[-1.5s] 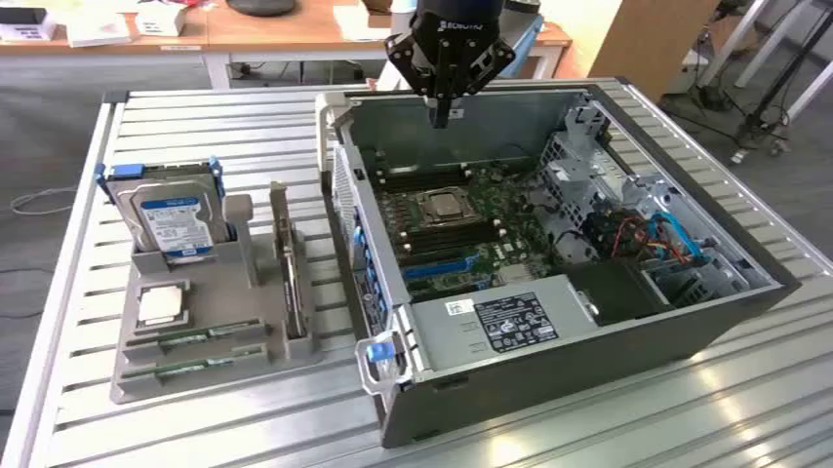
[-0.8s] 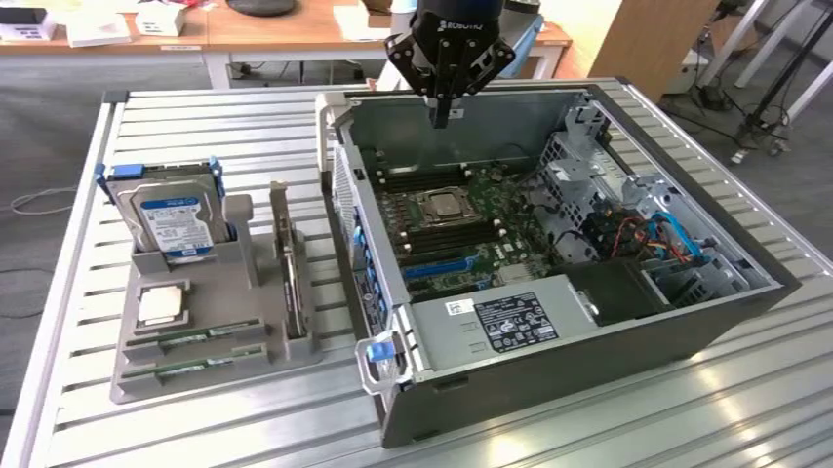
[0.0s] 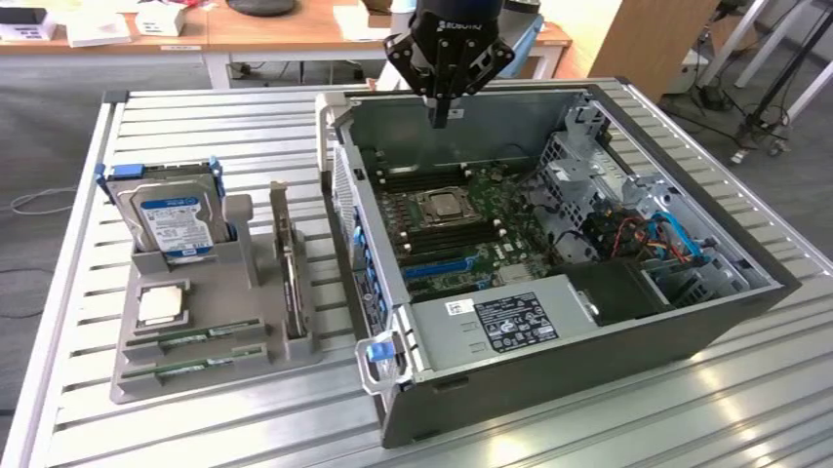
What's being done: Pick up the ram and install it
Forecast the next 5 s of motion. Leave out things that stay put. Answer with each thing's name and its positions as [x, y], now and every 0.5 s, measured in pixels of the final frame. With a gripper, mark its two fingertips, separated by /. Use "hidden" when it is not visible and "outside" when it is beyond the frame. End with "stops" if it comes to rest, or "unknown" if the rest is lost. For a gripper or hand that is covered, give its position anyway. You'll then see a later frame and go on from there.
black Robotiq gripper: [435, 126]/[442, 126] [424, 127]/[431, 127] [412, 128]/[420, 128] [401, 129]/[409, 129] [389, 130]/[397, 130] [377, 131]/[385, 131] [365, 133]/[373, 133] [353, 134]/[360, 134] [339, 135]/[346, 135] [326, 136]/[334, 136] [313, 137]/[321, 137]

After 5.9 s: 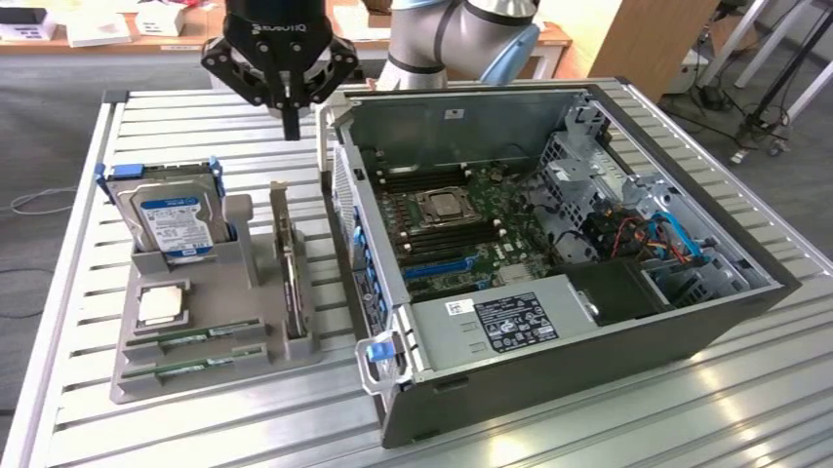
black Robotiq gripper: [288, 139]/[297, 139] [275, 140]/[284, 140] [261, 141]/[270, 141] [248, 142]/[257, 142] [237, 143]/[246, 143] [227, 144]/[236, 144] [218, 145]/[227, 145] [208, 146]/[217, 146] [198, 147]/[208, 147] [194, 149]/[203, 149] [191, 150]/[200, 150]

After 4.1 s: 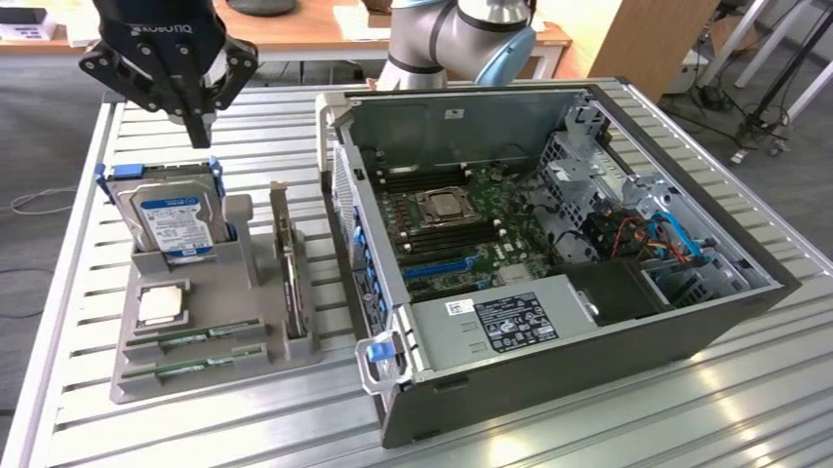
black Robotiq gripper: [197, 147]/[206, 147] [194, 149]/[203, 149] [191, 151]/[200, 151] [188, 155]/[197, 155] [187, 161]/[197, 161] [186, 168]/[197, 168] [185, 175]/[195, 174] [183, 182]/[194, 181] [182, 188]/[193, 187] [181, 194]/[192, 193] [180, 196]/[191, 195]

